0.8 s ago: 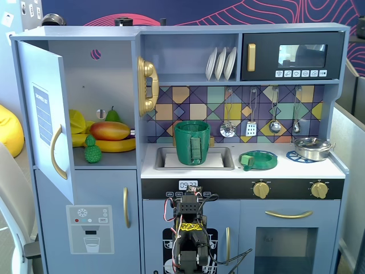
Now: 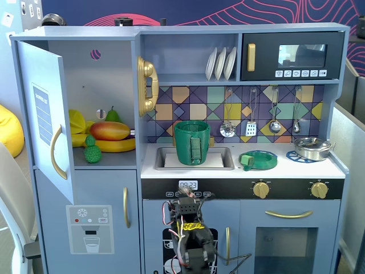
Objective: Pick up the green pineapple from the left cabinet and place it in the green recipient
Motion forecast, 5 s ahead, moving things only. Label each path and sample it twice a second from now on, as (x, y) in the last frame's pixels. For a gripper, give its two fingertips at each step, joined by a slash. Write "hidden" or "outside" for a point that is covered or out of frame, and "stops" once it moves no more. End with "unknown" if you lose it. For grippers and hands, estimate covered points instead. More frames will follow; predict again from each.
green toy pineapple: (92, 151) (92, 151) (92, 151) (92, 151) (92, 151) (92, 151) (92, 151) (93, 150) (94, 148) (109, 139) (146, 122)
gripper: (186, 237)/(186, 237) (130, 169)/(131, 171) (117, 148)/(117, 167) (110, 144)/(110, 162) (105, 143)/(107, 160) (101, 142)/(104, 159) (101, 141)/(104, 157) (96, 140)/(98, 154) (94, 140)/(95, 145) (110, 129)/(112, 134) (149, 111)/(151, 116)

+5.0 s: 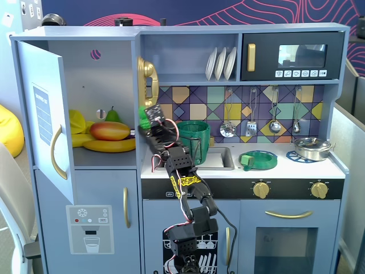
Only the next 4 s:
gripper: (149, 111)/(151, 116) (186, 101)/(187, 106) (192, 105)/(192, 110) (197, 104)/(196, 121) (195, 124)/(194, 143) (197, 172)/(195, 190) (196, 220)/(195, 235) (195, 245)/(194, 257) (195, 245)/(193, 258)

